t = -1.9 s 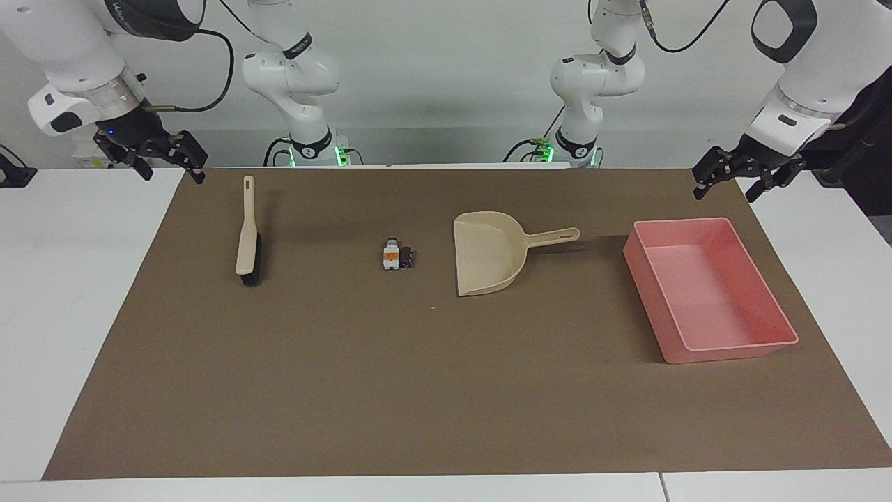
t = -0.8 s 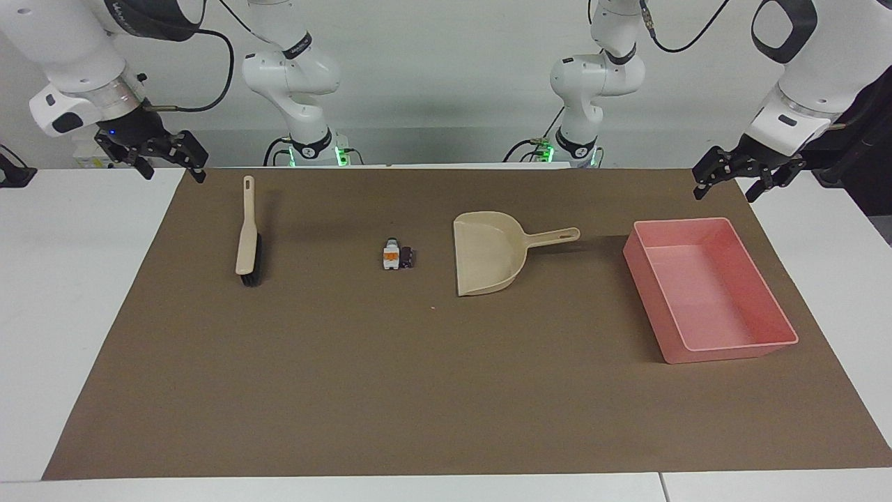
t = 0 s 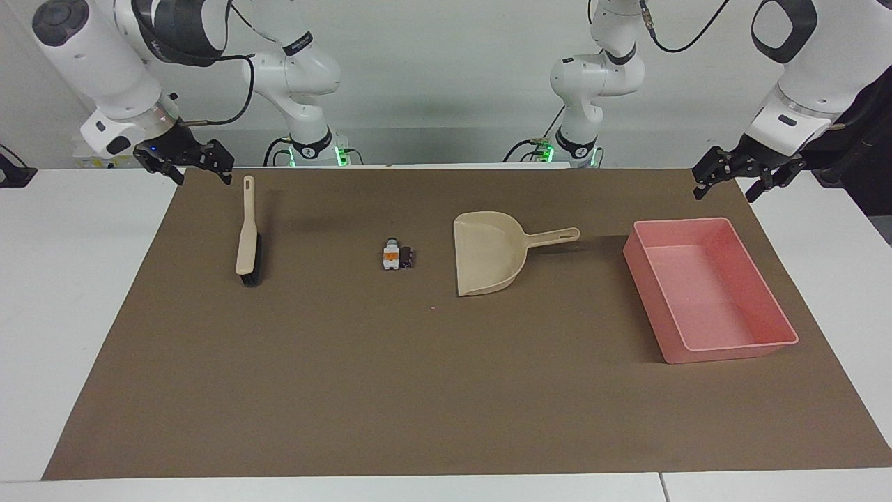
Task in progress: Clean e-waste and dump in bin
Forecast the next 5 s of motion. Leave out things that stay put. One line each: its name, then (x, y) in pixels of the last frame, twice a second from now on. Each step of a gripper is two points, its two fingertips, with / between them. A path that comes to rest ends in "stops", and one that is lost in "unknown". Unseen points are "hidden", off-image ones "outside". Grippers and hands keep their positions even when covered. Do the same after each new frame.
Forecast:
beige hand brush: (248, 238) (248, 238) (248, 238) (248, 238) (248, 238) (248, 238) (248, 238) (252, 237) (251, 237) (265, 234) (305, 241)
robot's left gripper: (701, 196)/(749, 198) (699, 196)/(747, 198) (690, 193)/(738, 199) (636, 183)/(671, 212) (590, 191)/(608, 223) (556, 212)/(566, 243) (539, 225)/(548, 255) (535, 229)/(544, 259) (531, 235)/(538, 256) stops
robot's right gripper: (182, 181)/(226, 181) (217, 195)/(256, 193) (232, 212)/(266, 209) (236, 213)/(268, 210) (238, 213)/(266, 209) (243, 213)/(265, 209) (245, 213)/(263, 210) (249, 213)/(259, 211) (249, 213)/(258, 211) (247, 202)/(258, 200) (305, 208)/(315, 207)

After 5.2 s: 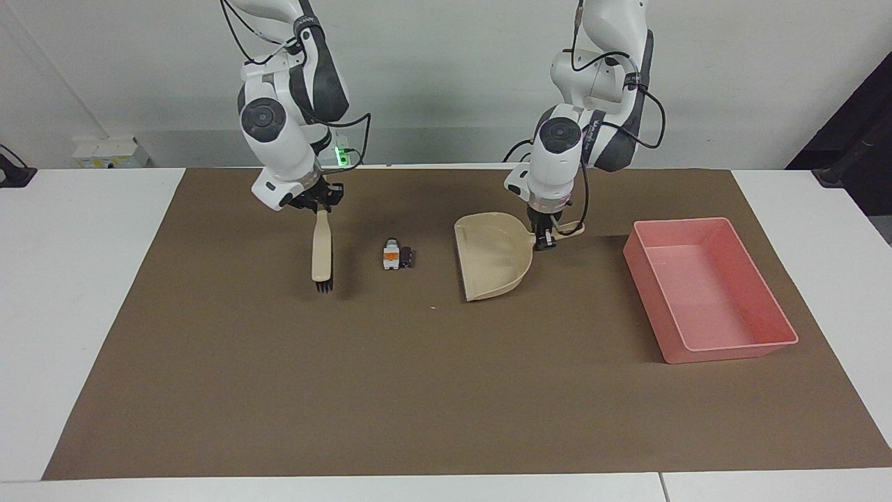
beige hand brush: (322, 244) (344, 242) (360, 236) (365, 234) (368, 235) (373, 237) (376, 238) (384, 238) (406, 238) (427, 238) (434, 236)
beige dustpan: (500, 252) (502, 252) (489, 254) (478, 252) (474, 248) stops
white switch with orange and green sides: (392, 254) (392, 254) (392, 254) (392, 254) (392, 254) (392, 254) (392, 254) (398, 254) (421, 254) (445, 253) (452, 254)
small black electronic component: (407, 257) (407, 257) (407, 257) (407, 257) (407, 257) (407, 257) (407, 257) (413, 257) (435, 258) (460, 258) (469, 257)
robot's left gripper: (536, 239)/(539, 249) (540, 236)/(543, 247) (522, 243)/(524, 254) (511, 237)/(513, 248) stops
robot's right gripper: (319, 212)/(329, 211) (346, 211)/(355, 210) (358, 204)/(368, 204) (364, 204)/(374, 204) (363, 205)/(373, 205) (373, 207)/(382, 207) (374, 209)/(383, 209) (382, 210)/(392, 210) (403, 211)/(413, 211) (427, 210)/(437, 210) (433, 207)/(443, 207)

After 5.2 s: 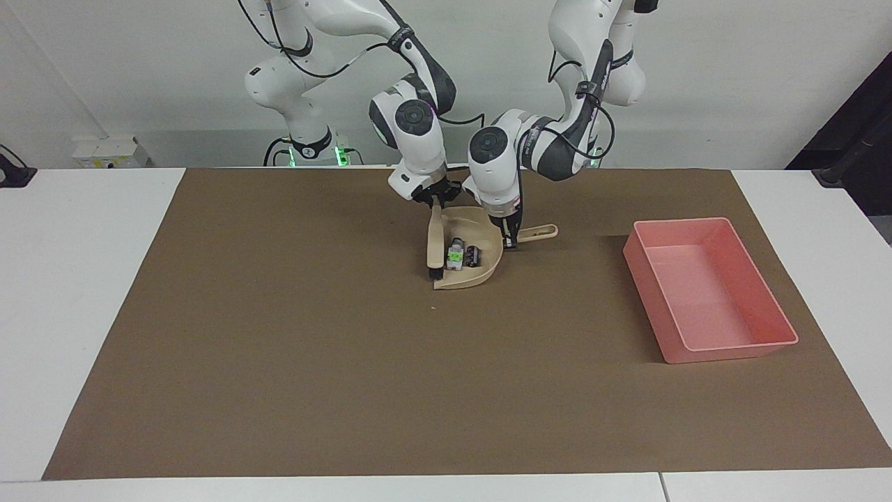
beige hand brush: (436, 236) (416, 230) (351, 237) (280, 244) (263, 249) (260, 253) (259, 255) (262, 252) stops
beige dustpan: (474, 245) (480, 250) (487, 252) (496, 249) (553, 249) (625, 250) (702, 251) (729, 259) (742, 260) (751, 247) (709, 236)
white switch with orange and green sides: (454, 254) (458, 259) (463, 260) (473, 257) (531, 257) (606, 257) (691, 257) (715, 266) (722, 272) hidden hidden
small black electronic component: (472, 257) (487, 263) (498, 265) (510, 264) (569, 265) (643, 265) (723, 262) (740, 267) (710, 278) (669, 287) (679, 295)
robot's left gripper: (511, 237)/(512, 248) (517, 244)/(518, 255) (522, 246)/(523, 257) (530, 244)/(531, 255) (576, 246)/(579, 257) (673, 243)/(678, 255) (747, 235)/(755, 246) (782, 243)/(789, 255) (787, 238)/(794, 250) (802, 211)/(811, 224) (770, 195)/(779, 207)
robot's right gripper: (433, 207)/(442, 207) (414, 201)/(424, 201) (354, 202)/(364, 201) (271, 212)/(281, 210) (259, 220)/(269, 219) (260, 223)/(270, 223) (261, 224)/(271, 224) (254, 223)/(277, 223) (241, 222)/(278, 221) (212, 205)/(254, 206) (183, 189)/(230, 191)

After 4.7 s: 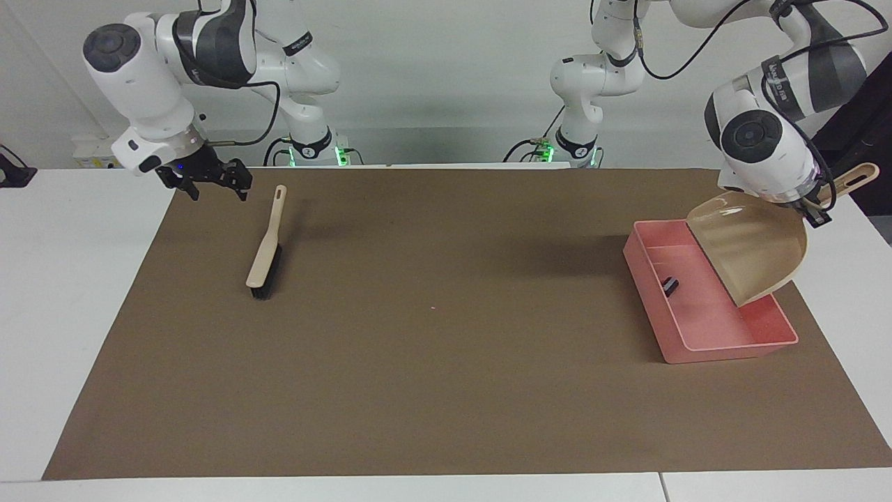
beige dustpan: (755, 241) (686, 233) (569, 250) (501, 262) (480, 266) (488, 269) stops
small black electronic component: (669, 286) (684, 300) (687, 301) (675, 293) stops
robot's left gripper: (806, 200)/(817, 212) (738, 205)/(746, 217) (612, 234)/(615, 246) (534, 248)/(537, 259) (516, 249)/(518, 261) (524, 253)/(527, 264) (532, 253)/(536, 268) (553, 231)/(578, 257) (601, 233)/(643, 243) (676, 206)/(722, 210) (696, 181)/(741, 183)
robot's right gripper: (197, 196)/(241, 197) (186, 199)/(233, 199) (171, 200)/(220, 202) (167, 194)/(217, 195) (162, 187)/(213, 189) stops

